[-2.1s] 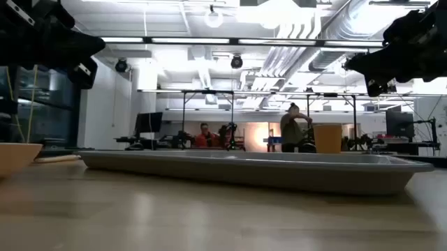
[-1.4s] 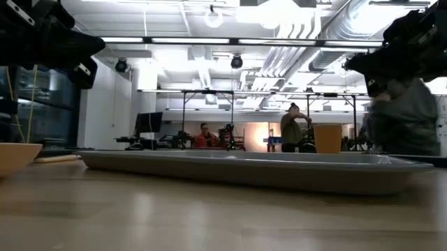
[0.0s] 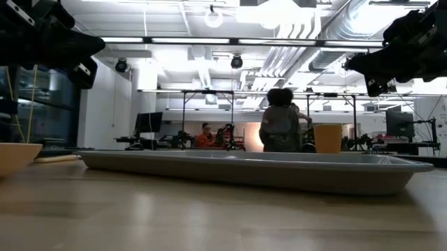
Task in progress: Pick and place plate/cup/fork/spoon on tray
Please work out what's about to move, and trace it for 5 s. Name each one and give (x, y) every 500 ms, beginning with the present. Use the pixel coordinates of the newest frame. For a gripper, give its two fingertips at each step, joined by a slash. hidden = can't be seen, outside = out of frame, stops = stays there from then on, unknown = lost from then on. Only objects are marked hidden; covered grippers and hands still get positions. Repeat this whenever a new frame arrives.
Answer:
robot's right gripper: (348, 68)/(348, 68) (348, 68)/(348, 68) (348, 68)/(348, 68) (346, 25)/(346, 25) outside (324, 4)/(324, 4) (326, 13)/(334, 19) (320, 15)/(338, 27) (318, 57)/(339, 59) (337, 94)/(362, 97) (337, 115)/(359, 124)

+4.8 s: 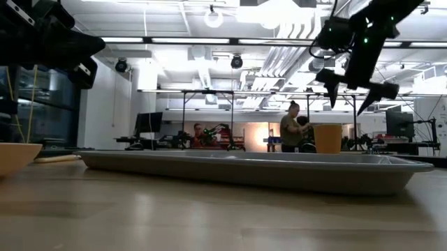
orange cup: (328, 142) (328, 142) (327, 142) (326, 141) (319, 130) (311, 94) (304, 59) (305, 35) (345, 91) (349, 129) (350, 137)
robot's right gripper: (333, 109)/(356, 116) (329, 120)/(350, 130) (327, 130)/(346, 139) (332, 132)/(341, 137) (336, 134)/(336, 135) (332, 120)/(332, 120) (298, 41)/(298, 41) (311, 37)/(311, 37) (351, 89)/(351, 89) (358, 120)/(358, 120) (360, 125)/(361, 125)

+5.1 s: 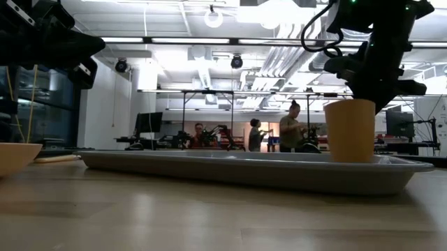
orange cup: (351, 137) (354, 141) (354, 141) (354, 141) (354, 141) (354, 141) (354, 141) (354, 141) (354, 141) (357, 141) (362, 141)
gray metal tray: (254, 169) (254, 169) (254, 169) (254, 169) (254, 169) (254, 169) (254, 169) (254, 169) (254, 169) (258, 170) (266, 171)
robot's left gripper: (103, 43)/(103, 43) (103, 43)/(103, 43) (103, 43)/(103, 43) (103, 43)/(103, 43) (103, 43)/(103, 43) outside (126, 21)/(126, 21) (111, 133)/(111, 133) (116, 153)/(116, 153) (111, 162)/(111, 162) (105, 165)/(105, 165)
robot's right gripper: (360, 125)/(361, 126) (355, 124)/(364, 126) (351, 123)/(369, 128) (346, 83)/(361, 87) (332, 5)/(339, 14) (316, 8)/(316, 9) outside outside outside outside (306, 11)/(306, 11)

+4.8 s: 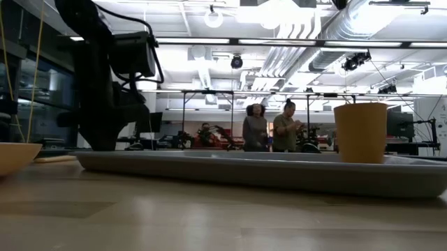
orange cup: (361, 141) (363, 141) (364, 141) (366, 141) (366, 141) (352, 142) (335, 142) (318, 142) stops
robot's left gripper: (107, 164)/(107, 164) (104, 165)/(104, 165) (105, 165)/(105, 165) (103, 165)/(103, 165) (106, 162)/(106, 162) (102, 161)/(102, 161) (96, 161)/(96, 161) (94, 160)/(94, 160) (98, 89)/(98, 89) (111, 13)/(109, 7) (117, 20)/outside
robot's right gripper: outside (341, 16)/(341, 16) outside outside outside outside (436, 175)/(436, 175) (411, 169)/(411, 169) (385, 82)/(385, 82) (311, 18)/(311, 18) (299, 21)/(299, 21)

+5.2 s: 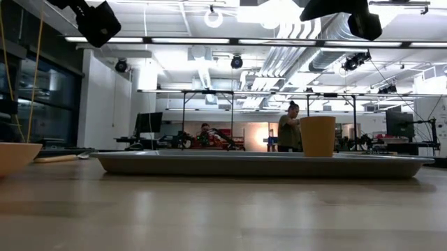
orange plate: (13, 159) (13, 159) (13, 159) (13, 159) (13, 159) (13, 159) (10, 140) (17, 42) (114, 16) (272, 37) (240, 135)
robot's left gripper: (116, 21)/outside (117, 23)/outside (46, 78)/outside (40, 135)/outside (33, 160)/outside (27, 165)/outside outside outside outside (220, 57)/(220, 57) (202, 121)/(202, 121)
robot's right gripper: (300, 20)/(300, 21) (301, 22)/(301, 22) (303, 22)/(303, 22) (303, 23)/(303, 23) (302, 24)/(302, 24) (302, 24)/(302, 24) (302, 24)/(302, 24) (301, 22)/(301, 22) outside outside outside

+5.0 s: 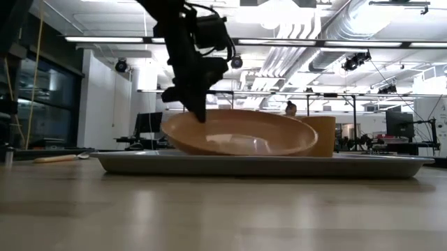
orange plate: (240, 135) (234, 144) (240, 147) (240, 150) (240, 152) stops
robot's left gripper: (202, 121)/(202, 121) (193, 136)/(193, 136) (201, 139)/(201, 139) (195, 141)/(199, 140) (194, 139)/(202, 137) (210, 95)/(217, 90) outside outside stops

